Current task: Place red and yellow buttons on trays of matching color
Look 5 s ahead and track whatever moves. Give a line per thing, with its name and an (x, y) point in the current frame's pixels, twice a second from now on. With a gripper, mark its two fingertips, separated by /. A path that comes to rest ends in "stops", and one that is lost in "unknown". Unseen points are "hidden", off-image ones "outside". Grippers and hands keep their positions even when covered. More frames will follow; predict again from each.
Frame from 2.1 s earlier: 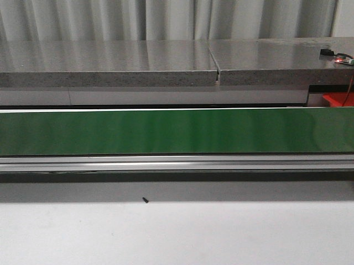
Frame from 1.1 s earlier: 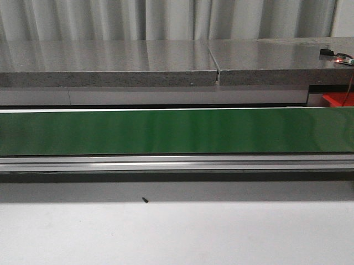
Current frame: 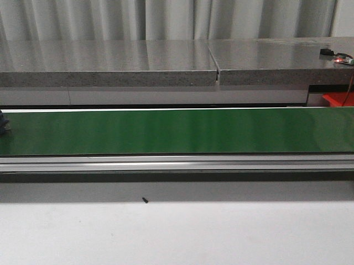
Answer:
yellow push button: (3, 123) (15, 118) (26, 114) (37, 109) (56, 109) (75, 109) (92, 109) (106, 109) (122, 108) (139, 108) (157, 108)

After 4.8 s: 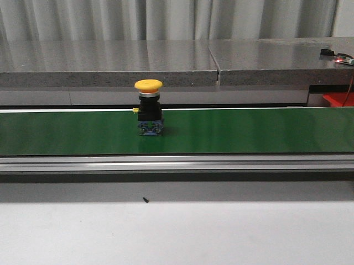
yellow push button: (149, 108) (168, 108) (187, 107) (206, 107) (223, 107) (240, 107) (258, 106) (276, 106) (293, 106) hidden hidden
yellow push button: hidden hidden hidden hidden (5, 112) (9, 111) (22, 110) (39, 109) (55, 109) (71, 109) (87, 109)
robot's right gripper: outside outside outside outside outside outside outside (287, 63)/(320, 67) (283, 93)/(308, 93) (316, 69)/(335, 69) outside

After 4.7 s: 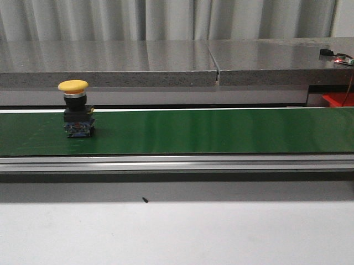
yellow push button: (77, 109) (93, 109) (110, 108) (128, 108) (145, 108) (162, 108) (178, 107) (194, 107) (210, 107) (228, 107) (265, 82)
robot's right gripper: outside outside outside outside outside outside outside (298, 73)/(331, 70) (229, 87)/(259, 82) (219, 85)/(248, 81) (227, 103)/(242, 101)

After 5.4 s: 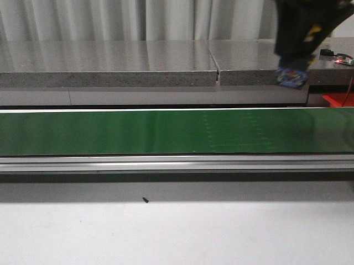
robot's right gripper: (284, 51)/(303, 49) outside outside outside outside outside outside outside outside outside outside

